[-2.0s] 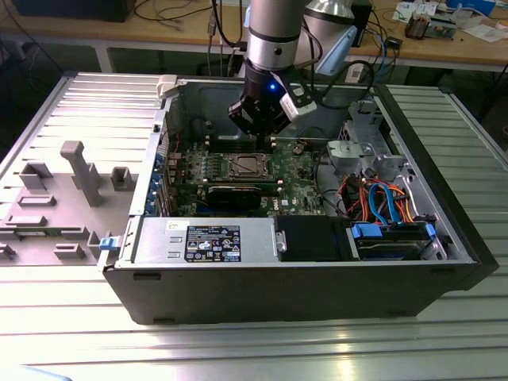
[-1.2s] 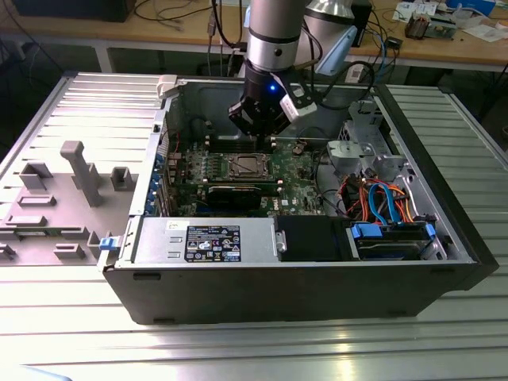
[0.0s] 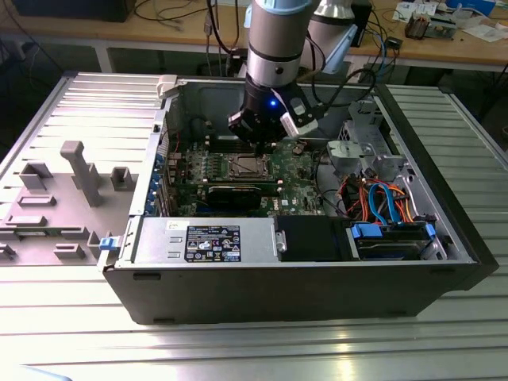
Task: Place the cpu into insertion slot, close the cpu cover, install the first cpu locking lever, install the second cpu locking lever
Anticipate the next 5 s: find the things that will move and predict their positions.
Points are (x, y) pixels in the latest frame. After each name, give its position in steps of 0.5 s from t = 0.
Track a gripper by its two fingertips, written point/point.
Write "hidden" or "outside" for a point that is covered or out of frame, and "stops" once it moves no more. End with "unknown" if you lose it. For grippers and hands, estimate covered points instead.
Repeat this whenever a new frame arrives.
gripper: (259, 154)/(258, 154) (258, 161)/(258, 161) (255, 168)/(255, 168) (248, 169)/(248, 169) (237, 170)/(237, 170) (234, 173)/(234, 173) (231, 176)/(231, 176) (229, 179)/(228, 179) stops

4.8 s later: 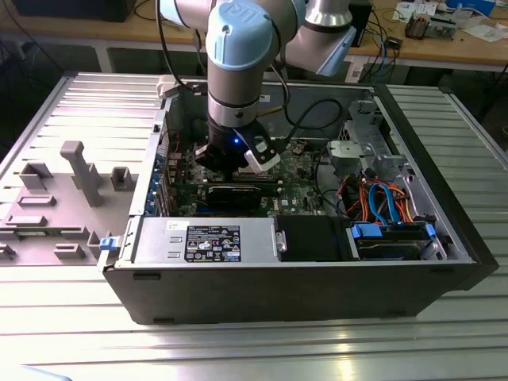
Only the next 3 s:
gripper: (228, 178)/(228, 179) (228, 179)/(228, 179) (228, 173)/(228, 173) (230, 168)/(229, 168) stops

